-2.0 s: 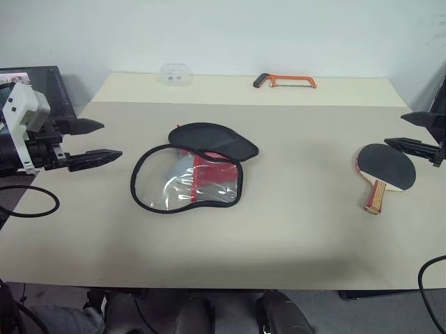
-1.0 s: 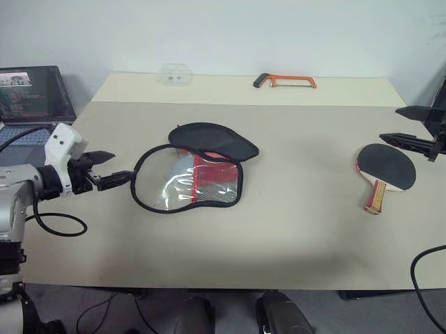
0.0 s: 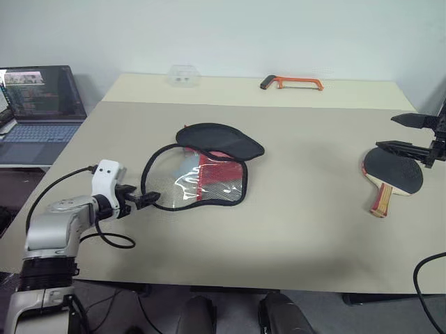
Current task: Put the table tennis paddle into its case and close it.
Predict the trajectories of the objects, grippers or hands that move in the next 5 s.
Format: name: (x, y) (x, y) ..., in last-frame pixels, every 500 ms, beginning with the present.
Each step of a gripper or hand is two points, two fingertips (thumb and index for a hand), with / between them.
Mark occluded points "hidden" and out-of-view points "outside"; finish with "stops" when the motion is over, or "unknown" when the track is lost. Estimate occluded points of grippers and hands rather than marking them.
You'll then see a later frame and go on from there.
red and black paddle case: (203, 166) (208, 174) (214, 182) (220, 186) (250, 183) (262, 180) (264, 174) (266, 169) (269, 168) (270, 170) (270, 172)
blue and white plush keychain: (190, 168) (193, 169) (197, 169) (200, 168) (206, 163) (207, 162) (210, 160) (212, 158) (215, 156) (215, 149) (217, 148)
left gripper: (137, 188)/(161, 195) (146, 174)/(162, 180) (155, 161)/(163, 164) (171, 143)/(174, 145) (211, 118)/(214, 121) (218, 119)/(221, 122) (218, 119)/(221, 122) (218, 118)/(221, 122) (219, 115)/(223, 122) (216, 88)/(228, 117) (210, 132)/(215, 165)
right gripper: (390, 118)/(375, 143) (391, 116)/(375, 142) (391, 115)/(376, 140) (394, 115)/(378, 141) (407, 118)/(389, 144) (410, 119)/(391, 145) (409, 120)/(390, 146) (408, 121)/(389, 147) (408, 123)/(387, 148) (414, 127)/(384, 149) (406, 159)/(383, 165)

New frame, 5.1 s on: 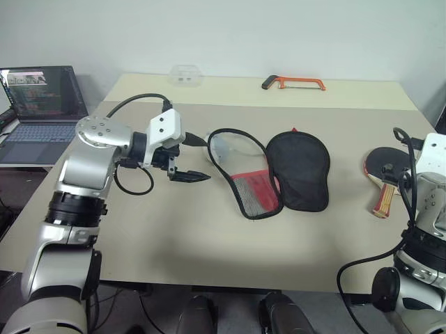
table tennis paddle: (394, 177) (389, 173) (380, 167) (343, 149) (306, 131) (295, 141) (292, 158) (294, 161) stops
right gripper: (404, 167)/(383, 168) (393, 178)/(376, 179) (382, 182)/(370, 180) (349, 167)/(337, 165) (316, 151)/(304, 151) (308, 161)/(295, 162) (307, 176)/(294, 177) (307, 179)/(294, 180) (306, 178)/(292, 178) (307, 179)/(290, 180) (311, 180)/(289, 181)

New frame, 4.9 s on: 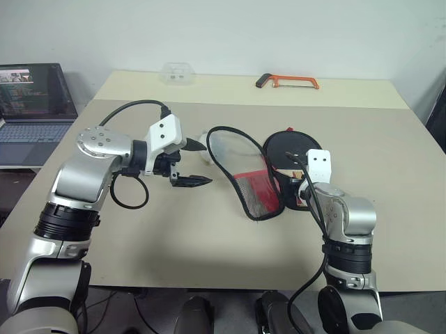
red and black paddle case: (268, 173) (271, 172) (275, 174) (272, 172) (302, 163) (298, 171) stops
table tennis paddle: (294, 163) (297, 163) (302, 165) (297, 164) (303, 166) (298, 165) stops
left gripper: (208, 149)/(213, 180) (204, 159)/(207, 189) (211, 171)/(214, 196) (236, 167)/(239, 178) (291, 137)/(294, 140) (294, 150)/(297, 159) (258, 153)/(262, 171) (223, 157)/(227, 182) (203, 157)/(208, 187) (198, 154)/(204, 185) (198, 154)/(204, 185)
right gripper: (310, 180)/(290, 182) (328, 163)/(298, 168) (372, 126)/(343, 143) (388, 143)/(373, 169) (400, 145)/(386, 173) (396, 148)/(378, 175) (371, 175)/(354, 184) (347, 202)/(330, 193) (322, 212)/(311, 196) (312, 207)/(304, 192) (304, 205)/(301, 199)

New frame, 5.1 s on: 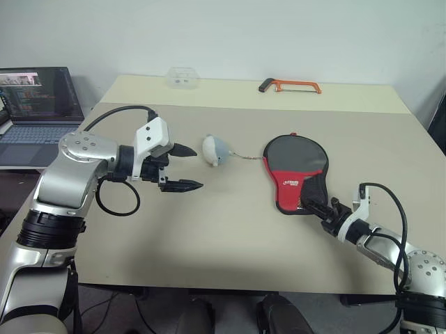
red and black paddle case: (297, 173) (285, 190) (275, 204) (269, 213) (264, 221) (264, 225) stops
table tennis paddle: (296, 167) (284, 184) (275, 197) (269, 205) (263, 213) (264, 216) stops
blue and white plush keychain: (216, 150) (215, 150) (215, 151) (215, 152) (215, 154) (215, 154) (218, 154) (219, 153) (222, 153) (223, 153) (237, 151)
left gripper: (198, 154)/(203, 185) (202, 157)/(206, 187) (205, 157)/(207, 188) (205, 156)/(208, 187) (206, 156)/(209, 187) (207, 154)/(210, 184) (209, 156)/(211, 186) (204, 160)/(207, 188) (197, 141)/(210, 163) (215, 143)/(226, 161) (234, 148)/(240, 161)
right gripper: (303, 205)/(300, 200) (292, 227)/(289, 223) (284, 245)/(281, 240) (279, 255)/(277, 250) (275, 265)/(273, 260) (287, 270)/(284, 272) (329, 257)/(321, 282) (313, 185)/(299, 209) (261, 181)/(244, 202) (255, 186)/(237, 202) (256, 186)/(237, 203)

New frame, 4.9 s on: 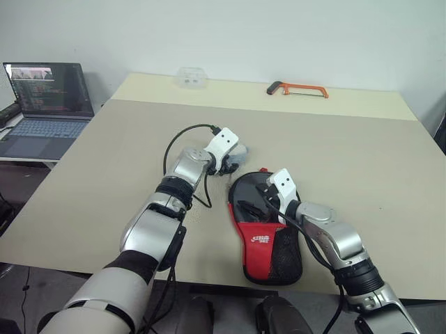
blue and white plush keychain: (236, 154) (240, 141) hidden (288, 142) hidden hidden hidden (280, 148) stops
round white object with black spots: hidden hidden hidden (56, 118) (20, 141) (1, 151) hidden hidden hidden hidden hidden
left gripper: (233, 150)/(239, 165) (239, 139)/(244, 147) (271, 137)/(276, 143) (288, 142)/(294, 151) (291, 147)/(297, 165) (281, 148)/(287, 172) (252, 153)/(258, 178) (259, 184)/(263, 211) (268, 187)/(281, 210) (270, 188)/(283, 211) (273, 190)/(286, 211)
right gripper: (255, 186)/(237, 202) (258, 188)/(240, 205) (257, 194)/(243, 213) (255, 200)/(241, 218) (254, 197)/(240, 215) (257, 198)/(244, 218) (264, 206)/(255, 231) (290, 200)/(285, 227) (303, 113)/(291, 143) (279, 136)/(279, 161) (272, 136)/(272, 158)
human hand: outside outside outside (58, 127)/(71, 102) (18, 130)/(51, 122) (1, 131)/(30, 128) outside outside outside outside outside

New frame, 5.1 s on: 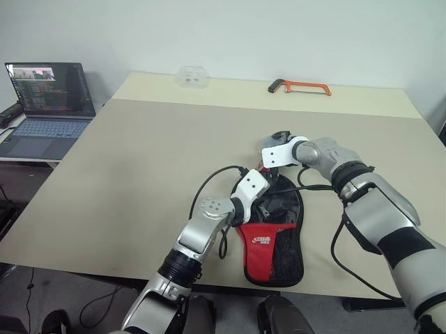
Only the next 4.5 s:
red and black paddle case: (268, 228) (269, 228) (283, 223) (285, 223) (287, 224) (290, 224) (288, 224) (286, 224) stops
table tennis paddle: (268, 219) (269, 219) (287, 216) (289, 216) (291, 217) (294, 218) (292, 218) (290, 218) stops
blue and white plush keychain: (277, 146) (291, 142) (341, 149) (346, 157) (356, 170) (365, 184) (368, 188) (366, 183) (364, 182) (362, 181)
left gripper: (273, 191)/(286, 212) (275, 191)/(288, 212) (280, 187)/(295, 209) (283, 186)/(299, 209) (285, 183)/(299, 207) (287, 178)/(300, 204) (281, 168)/(291, 198) (254, 163)/(259, 196) (229, 169)/(230, 201) (229, 170)/(231, 202)
right gripper: (271, 136)/(270, 157) (285, 141)/(284, 150) (334, 148)/(334, 156) (343, 154)/(342, 163) (357, 165)/(354, 182) (369, 178)/(365, 203) (371, 170)/(365, 201) (360, 166)/(345, 189) (337, 207)/(322, 213) (325, 212)/(317, 209)

